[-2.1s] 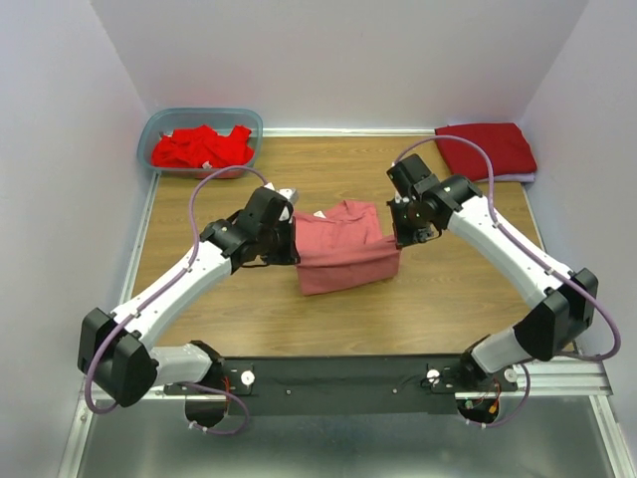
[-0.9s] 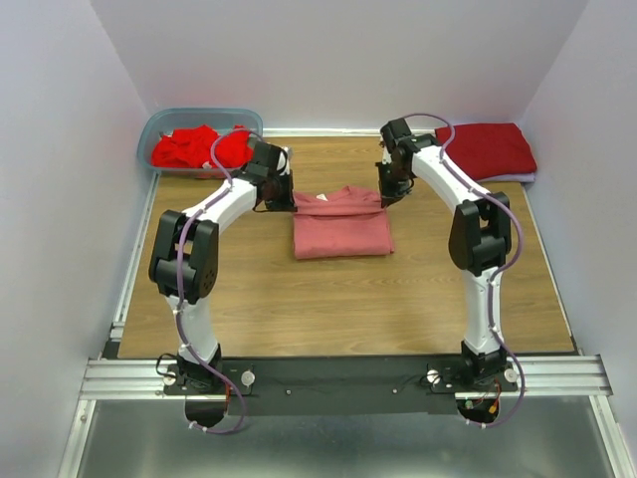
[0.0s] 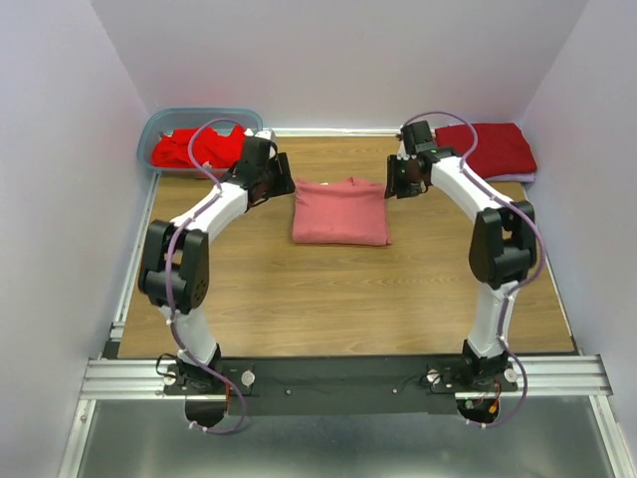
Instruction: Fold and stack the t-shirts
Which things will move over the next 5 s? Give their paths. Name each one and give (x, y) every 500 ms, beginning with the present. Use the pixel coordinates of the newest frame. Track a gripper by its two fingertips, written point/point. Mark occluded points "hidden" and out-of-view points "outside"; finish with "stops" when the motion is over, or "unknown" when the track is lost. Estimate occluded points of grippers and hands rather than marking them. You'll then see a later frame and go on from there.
robot's left gripper: (275, 189)/(293, 186) (301, 197)/(308, 196) (312, 185)/(314, 184) (297, 175)/(306, 172) (316, 210)/(318, 210) (298, 236)/(298, 236) (250, 181)/(261, 178) (204, 193)/(225, 186) (200, 193)/(226, 185) (204, 192)/(231, 185) (252, 196)/(278, 197)
robot's right gripper: (386, 197)/(397, 197) (368, 189)/(376, 190) (368, 188)/(371, 192) (376, 175)/(379, 181) (350, 211)/(351, 213) (362, 223)/(363, 227) (315, 199)/(319, 206) (307, 214)/(312, 225) (287, 200)/(294, 210) (276, 217)/(283, 227) (350, 166)/(363, 175)

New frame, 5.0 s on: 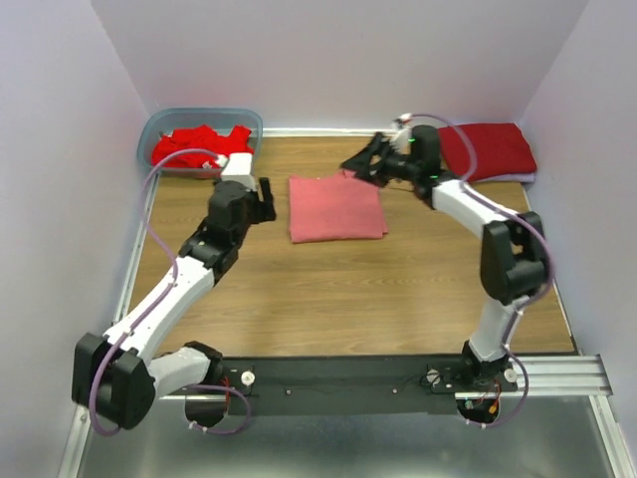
pink t-shirt: (336, 208) (336, 207) (335, 207) (334, 206) (332, 206) (333, 208) (334, 209) (338, 211) (349, 207) (402, 168) (428, 157)
robot's left gripper: (246, 195)/(271, 195) (349, 204)/(367, 213) (372, 228)/(385, 239) (375, 233)/(381, 238) (374, 237)/(374, 237) (372, 234)/(372, 234) (375, 235)/(375, 235) (379, 234)/(379, 234) (354, 213)/(368, 220) (257, 206)/(284, 209) (229, 222)/(262, 220)
robot's right gripper: (340, 168)/(352, 178) (401, 211)/(422, 220) (421, 214)/(442, 224) (420, 217)/(441, 227) (412, 217)/(431, 227) (391, 219)/(403, 232) (359, 216)/(367, 228) (359, 227)/(359, 227) (371, 212)/(371, 212) (425, 164)/(426, 164) (460, 141)/(461, 141)

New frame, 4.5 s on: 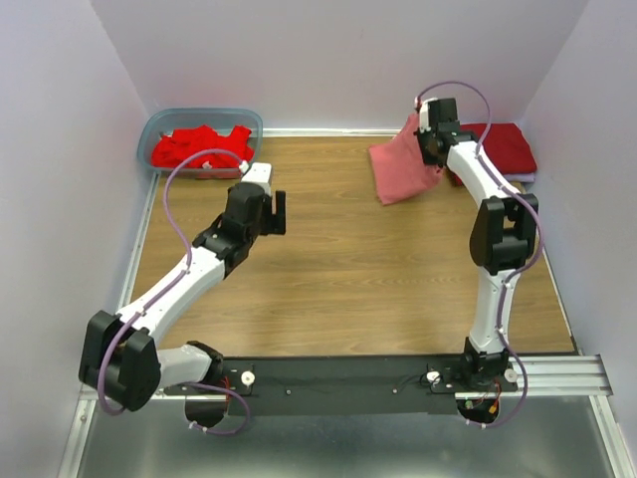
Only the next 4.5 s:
pink t-shirt: (406, 165) (430, 157) (455, 148) (478, 142) (485, 146) (500, 145) (502, 144) (502, 144) (495, 147) (491, 148)
robot's left gripper: (254, 211)/(282, 214) (228, 222)/(261, 220) (229, 224)/(261, 222) (228, 225)/(261, 223) (229, 226)/(261, 224) (227, 223)/(260, 220) (225, 221)/(258, 218) (226, 221)/(258, 218) (226, 221)/(258, 218) (221, 216)/(254, 212)
robot's right gripper: (429, 160)/(430, 159) (462, 141)/(462, 141) (482, 128)/(483, 128) (518, 133)/(518, 133) (503, 135)/(524, 132) (489, 117)/(519, 116) (456, 146)/(472, 145) (457, 158)/(459, 158) (446, 155)/(446, 155) (441, 134)/(469, 135)

